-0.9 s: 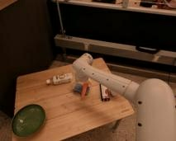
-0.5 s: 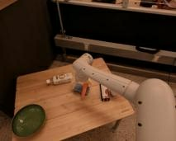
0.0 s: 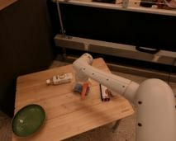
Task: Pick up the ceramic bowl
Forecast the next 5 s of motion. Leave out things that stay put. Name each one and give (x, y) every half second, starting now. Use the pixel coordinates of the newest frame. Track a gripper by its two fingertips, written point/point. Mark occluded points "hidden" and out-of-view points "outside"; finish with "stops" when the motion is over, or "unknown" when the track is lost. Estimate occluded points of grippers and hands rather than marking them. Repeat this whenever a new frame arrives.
robot's right gripper: (89, 84)/(72, 85) (89, 84)/(72, 85) (89, 84)/(72, 85) (86, 83)/(69, 86) (77, 86)/(58, 95) (76, 87)/(57, 96) (63, 95)/(45, 103) (51, 102)/(33, 111) (45, 107)/(36, 112) (43, 109)/(36, 112) (46, 108)/(34, 115)

